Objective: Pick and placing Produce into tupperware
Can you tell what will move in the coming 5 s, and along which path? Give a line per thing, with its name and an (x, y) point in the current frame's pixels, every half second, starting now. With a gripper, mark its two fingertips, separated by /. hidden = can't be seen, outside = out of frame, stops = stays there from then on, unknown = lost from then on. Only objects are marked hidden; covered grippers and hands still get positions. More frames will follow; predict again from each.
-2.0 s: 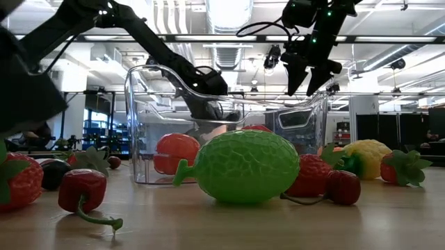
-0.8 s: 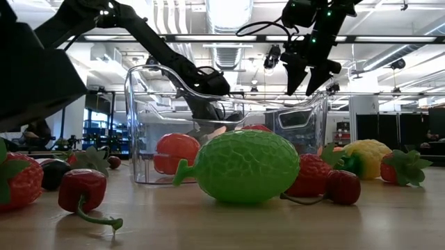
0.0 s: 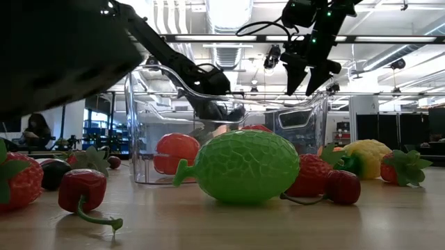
robot's left gripper: (225, 151)/(241, 143) (226, 148)/(242, 139) (226, 148)/(246, 138) (225, 147)/(244, 138) (233, 139)/(251, 129) (232, 141)/(251, 130) (223, 142)/(243, 134) (222, 135)/(242, 128) (221, 136)/(241, 129) (227, 136)/(246, 128) (239, 125)/(255, 113)

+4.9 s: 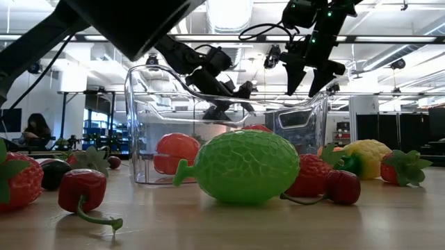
robot's left gripper: (237, 125)/(255, 114) (237, 127)/(251, 115) (239, 133)/(247, 125) (241, 135)/(246, 130) (239, 143)/(245, 139) (241, 150)/(246, 145) (240, 147)/(246, 141) (238, 134)/(243, 129) (210, 107)/(207, 107) (215, 124)/(210, 125) (236, 124)/(229, 130)

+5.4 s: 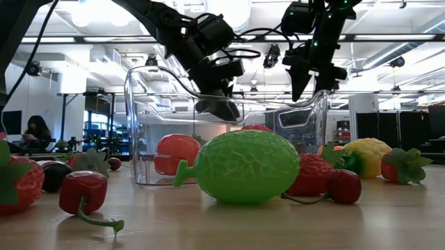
robot's left gripper: (238, 116)/(237, 122) (241, 114)/(239, 123) (236, 120)/(225, 133) (228, 128)/(215, 135) (234, 124)/(224, 130) (240, 118)/(230, 122) (238, 124)/(225, 127) (237, 133)/(226, 136) (238, 133)/(225, 135) (248, 127)/(238, 132) (245, 133)/(234, 137)
robot's right gripper: (296, 102)/(314, 104) (295, 102)/(314, 104) (295, 102)/(314, 104) (297, 105)/(315, 106) (302, 110)/(320, 111) (299, 110)/(318, 111) (298, 109)/(317, 110) stops

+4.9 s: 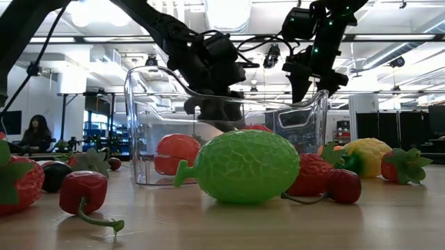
dark green toy watermelon: hidden hidden hidden hidden hidden hidden hidden (229, 116) (221, 86) (208, 78) (180, 135)
robot's left gripper: (245, 132)/(235, 137) (247, 133)/(233, 137) (245, 144)/(231, 144) (246, 144)/(232, 143) (240, 151)/(226, 148) (239, 151)/(226, 148) (238, 152)/(227, 150) (235, 127)/(228, 129) (225, 70)/(224, 61) (208, 89)/(211, 71) (202, 95)/(206, 58)

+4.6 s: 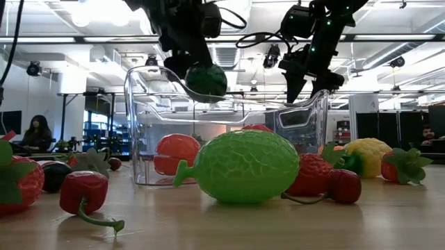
dark green toy watermelon: (206, 83) (173, 148) (174, 148) (181, 148) (188, 148) (195, 149) stops
toy orange: (332, 158) (332, 158) (332, 158) (332, 158) (332, 158) (332, 158) (332, 158) (332, 158) (332, 158) (332, 158) (333, 143)
robot's left gripper: (206, 90)/(209, 69) (200, 91)/(204, 56) (180, 84)/(185, 64) (177, 88)/(183, 72) (176, 91)/(182, 76) (183, 86)/(190, 72) (184, 86)/(191, 72) (184, 86)/(190, 71) (182, 90)/(188, 76) stops
robot's right gripper: (290, 106)/(309, 109) (289, 105)/(308, 108) (288, 105)/(307, 108) (304, 114)/(320, 113) (318, 96)/(332, 101) (340, 93)/(354, 109) (336, 112)/(357, 128) (341, 139)/(368, 142) (331, 152)/(354, 150) (331, 167)/(349, 163) (329, 156)/(343, 156)

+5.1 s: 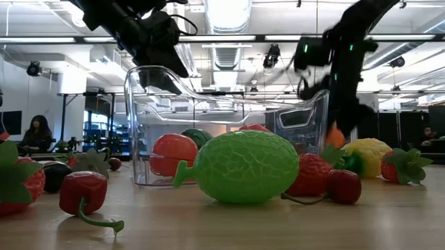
toy orange: (333, 138) (299, 61) (278, 78) (283, 130) (294, 155) (297, 157) stops
dark red toy cherry: (114, 163) (114, 163) (114, 163) (114, 163) (114, 163) (114, 163) (114, 163) (114, 163) (113, 163) (123, 138) (142, 95)
robot's left gripper: (182, 92)/(187, 77) (146, 93)/(154, 77) (137, 79)/(143, 63) (128, 94)/(128, 80) (113, 113)/(98, 107) (112, 140)/(110, 136) (115, 162)/(119, 162) (116, 164)/(123, 163) (113, 166)/(118, 165) (110, 168)/(113, 168) (139, 132)/(141, 131)
robot's right gripper: (321, 143)/(336, 146) (292, 61)/(297, 76) (260, 68)/(268, 84) (268, 80)/(295, 90) (291, 29)/(324, 43) (298, 37)/(328, 45) (304, 47)/(333, 48) (306, 17)/(337, 29) (313, 6)/(340, 18) stops

